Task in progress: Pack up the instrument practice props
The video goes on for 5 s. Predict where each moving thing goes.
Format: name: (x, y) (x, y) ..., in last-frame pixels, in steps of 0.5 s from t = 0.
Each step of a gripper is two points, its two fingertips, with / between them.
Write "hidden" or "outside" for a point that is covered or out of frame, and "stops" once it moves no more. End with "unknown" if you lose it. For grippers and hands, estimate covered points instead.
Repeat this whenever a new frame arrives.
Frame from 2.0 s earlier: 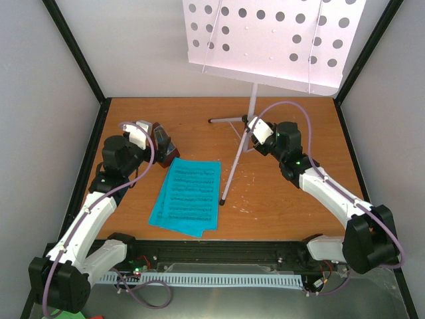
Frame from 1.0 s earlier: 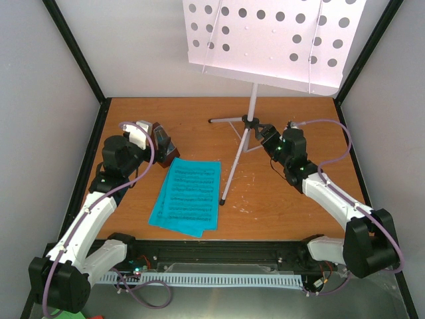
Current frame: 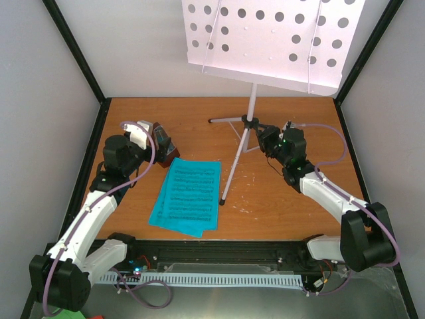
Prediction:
white perforated music stand: (264, 65) (264, 65) (264, 65) (264, 65) (264, 67) (263, 68) (263, 68) (263, 68) (263, 68) (262, 68) (269, 75)
robot's left gripper: (146, 130)/(170, 139) (146, 130)/(170, 139) (146, 131)/(170, 139) (147, 131)/(170, 139) (147, 131)/(171, 139) (147, 131)/(171, 139) (186, 125)/(202, 136) (230, 137)/(241, 146) (239, 142)/(244, 147) (243, 144)/(244, 145) (245, 145)/(246, 147)
robot's right gripper: (256, 125)/(257, 131) (255, 124)/(256, 131) (255, 126)/(257, 131) (256, 127)/(256, 128) (255, 129)/(257, 128) (249, 132)/(261, 124) (273, 117)/(289, 112) (260, 92)/(268, 83) (251, 84)/(254, 77) (249, 82)/(251, 77) (252, 86)/(255, 81)

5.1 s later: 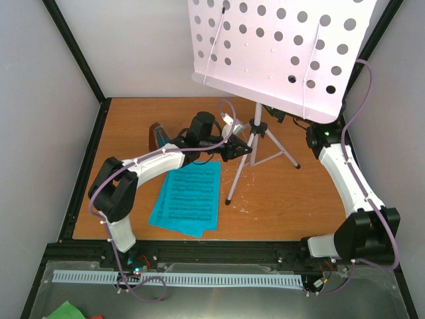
white perforated music stand: (271, 77) (269, 91) (276, 101) (281, 104) (273, 102) (274, 101) (278, 99) (287, 97) (279, 109) (271, 121) (265, 131)
robot's left gripper: (250, 148)/(251, 149) (257, 159)/(259, 162) (254, 165)/(255, 168) (253, 169)/(254, 172) (252, 167)/(253, 170) (252, 167)/(253, 169) (254, 166)/(255, 169) (255, 167)/(256, 169) (252, 171)/(254, 173) (245, 179)/(247, 180) (243, 181)/(245, 182)
robot's right gripper: (255, 94)/(258, 89) (253, 120)/(257, 115) (258, 129)/(262, 124) (255, 140)/(262, 130) (249, 157)/(261, 143) (245, 158)/(256, 145) (244, 157)/(251, 147) (246, 156)/(252, 149) (245, 157)/(250, 155) (241, 166)/(246, 169) (240, 169)/(244, 174)

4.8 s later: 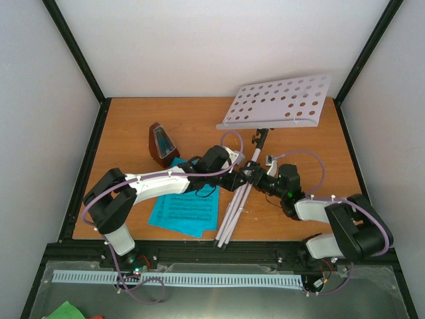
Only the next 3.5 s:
white perforated music stand: (266, 128) (263, 136) (263, 139) stops
robot's left gripper: (244, 181)/(246, 182) (242, 182)/(245, 183) (241, 182)/(246, 185) (236, 174)/(249, 182) (228, 168)/(243, 178) (220, 161)/(239, 171) (171, 130)/(191, 133) (99, 136)/(119, 129)
robot's right gripper: (241, 169)/(245, 173) (240, 171)/(244, 176) (241, 173)/(246, 178) (243, 172)/(248, 178) (247, 169)/(259, 176) (252, 163)/(270, 170) (268, 143)/(292, 146) (297, 138)/(322, 142)

